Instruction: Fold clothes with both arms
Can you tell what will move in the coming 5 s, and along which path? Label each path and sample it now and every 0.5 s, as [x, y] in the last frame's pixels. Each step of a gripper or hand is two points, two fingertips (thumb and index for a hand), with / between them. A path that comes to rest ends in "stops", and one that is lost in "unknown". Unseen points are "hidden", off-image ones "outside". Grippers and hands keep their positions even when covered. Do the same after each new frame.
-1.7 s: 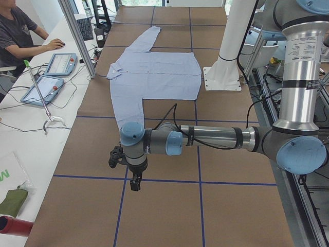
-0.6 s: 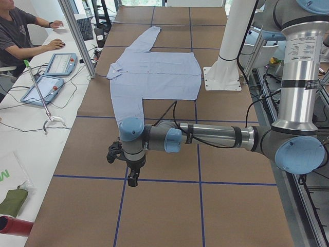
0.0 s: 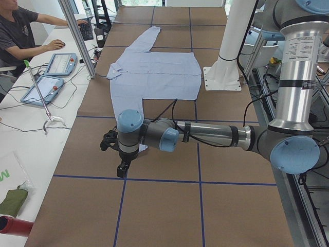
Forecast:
hand on the right: [83, 24]/[88, 23] [83, 24]/[88, 23] [83, 24]/[88, 23] [83, 24]/[88, 23] [82, 24]/[87, 24] [80, 26]/[85, 26] [76, 30]/[80, 30] [73, 31]/[78, 32] stops
robot's left gripper: [124, 175]/[132, 159] [119, 171]/[129, 155] [120, 171]/[130, 155] [120, 170]/[130, 154] [121, 169]/[130, 153] [122, 167]/[131, 151] stops
robot's right gripper: [164, 4]/[163, 1] [162, 13]/[163, 10] [162, 20]/[162, 17] [159, 25]/[160, 21] [159, 27]/[160, 24] [159, 28]/[160, 25] stops

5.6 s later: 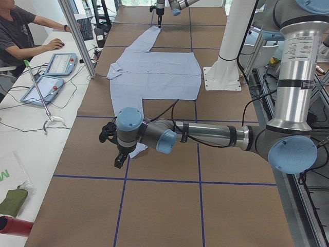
robot's right gripper: [160, 28]/[160, 27] [159, 27]/[159, 27] [156, 23]/[156, 23] [149, 20]/[149, 20] [141, 31]/[141, 31] [133, 42]/[133, 42] [131, 51]/[131, 51] [136, 60]/[136, 60] [140, 64]/[140, 64] [139, 72]/[139, 72] [139, 79]/[137, 75]

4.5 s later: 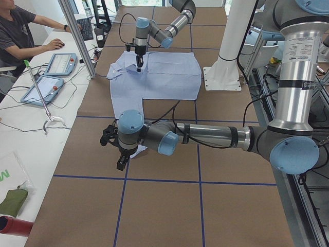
hand on the right: [77, 30]/[82, 28] [75, 31]/[80, 30] [73, 33]/[78, 32] stops
robot's left gripper: [123, 166]/[131, 150] [123, 167]/[131, 151] [121, 166]/[127, 149] [124, 162]/[126, 145] [136, 155]/[134, 140] [141, 154]/[138, 141] [141, 154]/[139, 145] [141, 151]/[140, 148] [141, 145]/[141, 145] [139, 125]/[139, 125] [129, 88]/[129, 88]
robot's right gripper: [139, 72]/[139, 71] [139, 78]/[137, 75] [141, 75]/[139, 69] [145, 60]/[143, 53] [150, 42]/[147, 36] [151, 36]/[149, 31] [152, 36]/[149, 31] [152, 36]/[149, 31] [152, 36]/[149, 31] [153, 36]/[151, 31] [158, 32]/[156, 26]

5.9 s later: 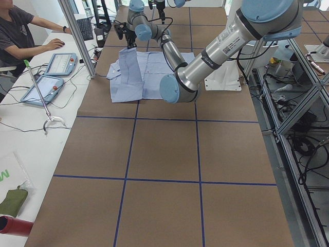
hand on the left: [59, 42]/[65, 44] [59, 42]/[64, 44] [58, 41]/[64, 43] [55, 43]/[61, 45] [42, 51]/[46, 52] [32, 57]/[34, 58] stops
hand on the right: [72, 33]/[77, 34] [71, 33]/[75, 32] [70, 33]/[73, 31] [65, 35]/[68, 32] [48, 45]/[52, 44] [36, 53]/[39, 53] stops
robot's left gripper: [129, 49]/[129, 49] [134, 43]/[134, 43] [139, 48]/[139, 48] [147, 53]/[147, 53] [153, 53]/[152, 50] [157, 57]/[154, 47] [159, 62]/[156, 52] [161, 64]/[159, 54] stops
robot's right gripper: [163, 24]/[161, 19] [164, 24]/[162, 19] [164, 24]/[162, 19] [164, 24]/[162, 19] [163, 24]/[161, 19] [162, 24]/[160, 20] [162, 31]/[162, 27] [173, 42]/[173, 38] [185, 49]/[185, 44] [190, 52]/[190, 47] [192, 54]/[192, 50]

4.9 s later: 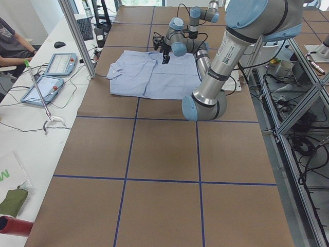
hand on the left: [30, 58]/[34, 59] [30, 58]/[34, 59] [30, 58]/[34, 59] [30, 58]/[34, 59] [30, 58]/[34, 59] [30, 58]/[34, 59] [30, 58]/[34, 59] [30, 58]/[34, 59] [23, 54]/[27, 54] [16, 50]/[20, 50] [16, 50]/[20, 51]
hand on the right: [35, 54]/[38, 54] [35, 54]/[38, 54] [35, 54]/[38, 54] [35, 54]/[38, 54] [35, 54]/[38, 54] [35, 54]/[38, 54] [35, 54]/[38, 54] [35, 54]/[38, 54] [22, 52]/[25, 55] [10, 50]/[12, 56] [8, 53]/[10, 59]
robot's left gripper: [163, 64]/[161, 53] [163, 64]/[161, 53] [163, 64]/[161, 53] [163, 64]/[161, 53] [163, 64]/[161, 53] [163, 64]/[161, 53] [162, 64]/[160, 53] [163, 64]/[161, 53] [165, 70]/[163, 59] [172, 81]/[169, 70] [183, 91]/[180, 82]
robot's right gripper: [192, 53]/[191, 49] [192, 55]/[192, 51] [192, 55]/[192, 51] [191, 55]/[191, 52] [191, 56]/[191, 53] [190, 55]/[190, 53] [190, 54]/[190, 53] [190, 54]/[190, 54] [189, 52]/[189, 52] [187, 50]/[187, 50] [186, 49]/[186, 49]

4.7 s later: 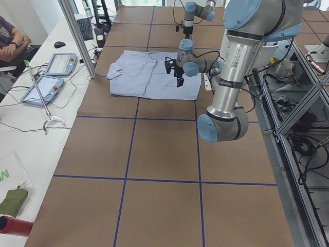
hand on the left: [12, 48]/[16, 48] [19, 51]/[23, 53] [24, 53]/[27, 57] [24, 53]/[27, 57] [25, 51]/[28, 54] [26, 48]/[30, 51] [28, 46]/[32, 47] stops
hand on the right: [4, 49]/[6, 56] [12, 57]/[15, 62] [17, 62]/[21, 65] [17, 62]/[21, 65] [18, 62]/[21, 65] [19, 62]/[23, 65] [20, 62]/[24, 65] stops
robot's left gripper: [177, 86]/[175, 77] [185, 95]/[183, 85] [188, 101]/[187, 92] [189, 102]/[187, 94] [191, 102]/[190, 95] [192, 102]/[191, 95] stops

